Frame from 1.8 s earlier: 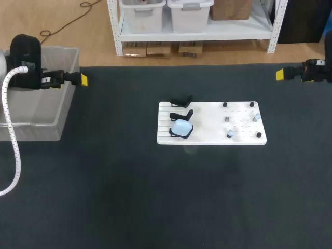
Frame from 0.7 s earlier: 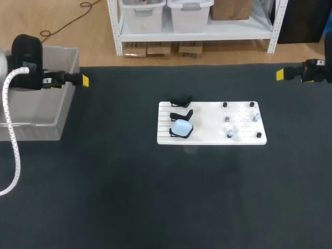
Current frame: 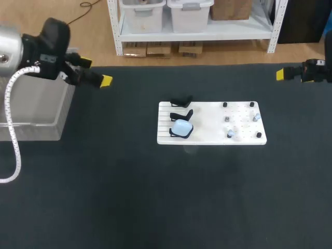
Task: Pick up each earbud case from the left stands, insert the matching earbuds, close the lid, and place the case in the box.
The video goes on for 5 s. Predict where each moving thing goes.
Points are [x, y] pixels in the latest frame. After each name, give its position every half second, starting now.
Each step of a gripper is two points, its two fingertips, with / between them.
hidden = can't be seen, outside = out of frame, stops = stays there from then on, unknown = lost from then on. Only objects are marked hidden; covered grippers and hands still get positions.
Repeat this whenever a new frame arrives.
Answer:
robot's left gripper: [91, 65]/[109, 80] [118, 71]/[125, 93] [138, 84]/[140, 109] [155, 98]/[154, 125] [165, 113]/[164, 137] [169, 118]/[168, 142] [173, 117]/[174, 138] [175, 118]/[176, 135] [178, 119]/[178, 137] [179, 120]/[180, 137] [180, 121]/[181, 136]

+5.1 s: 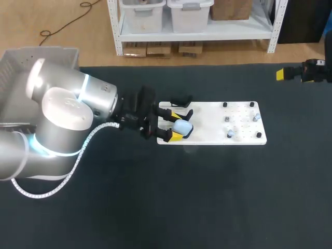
light blue earbud case: [182, 128] [183, 127] [182, 125] [181, 104] [180, 100] [181, 100] [182, 107] [181, 112] stops
robot's left gripper: [180, 122]/[181, 137] [181, 123]/[182, 135] [181, 123]/[182, 129] [182, 100]/[183, 106] [181, 98]/[182, 105] [183, 97]/[184, 104] [184, 106]/[184, 113] [184, 111]/[184, 117] stops
robot's right gripper: [278, 77]/[301, 79] [278, 77]/[301, 79] [278, 77]/[301, 79] [278, 77]/[301, 79] [278, 77]/[301, 79] [278, 77]/[301, 79] [270, 86]/[292, 84] [243, 109]/[265, 101] [216, 124]/[240, 115] [194, 125]/[219, 115] [184, 121]/[209, 112]

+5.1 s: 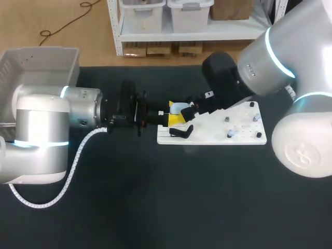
robot's right gripper: [183, 120]/[208, 111] [182, 118]/[207, 110] [183, 116]/[208, 108] [183, 107]/[209, 100] [202, 95]/[228, 84] [237, 99]/[265, 86] [249, 115]/[273, 104] [252, 120]/[271, 111] [252, 120]/[266, 112] [254, 120]/[264, 114] [254, 121]/[263, 115]

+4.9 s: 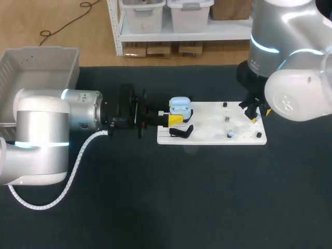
light blue earbud: [257, 117] [257, 117] [257, 117] [257, 117] [258, 114] [254, 105] [236, 101] [224, 98] [210, 97] [203, 96] [194, 96]
robot's right gripper: [254, 121]/[263, 115] [254, 121]/[263, 116] [256, 121]/[264, 117] [258, 121]/[262, 118] [259, 116]/[263, 114] [253, 112]/[259, 110] [228, 106]/[234, 104] [223, 106]/[230, 104] [207, 101]/[214, 102] [202, 99]/[208, 100] [191, 98]/[198, 99]

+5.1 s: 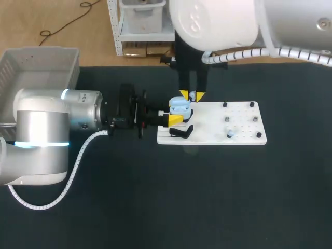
light blue earbud: [192, 96] [187, 100] [184, 103] [184, 104] [184, 105] [184, 107] stops
robot's right gripper: [191, 100]/[197, 100] [182, 103]/[189, 104] [183, 107]/[189, 108] [182, 108]/[189, 108] [183, 108]/[189, 108] [183, 108]/[190, 109] [178, 108]/[193, 109] [185, 97]/[202, 99] [208, 104]/[225, 106] [221, 118]/[237, 123] [228, 127]/[244, 131]

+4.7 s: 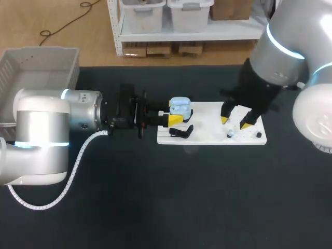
light blue earbud: [231, 133] [231, 133] [231, 133] [231, 133] [231, 133] [231, 133] [231, 131] [230, 121] [222, 106] [205, 98] [195, 97]
robot's right gripper: [225, 123]/[241, 127] [227, 129]/[241, 133] [227, 131]/[241, 135] [227, 133]/[238, 136] [229, 133]/[237, 136] [230, 134]/[235, 135] [229, 131]/[235, 133] [229, 121]/[234, 123] [223, 107]/[229, 108] [196, 99]/[203, 98] [192, 97]/[199, 96]

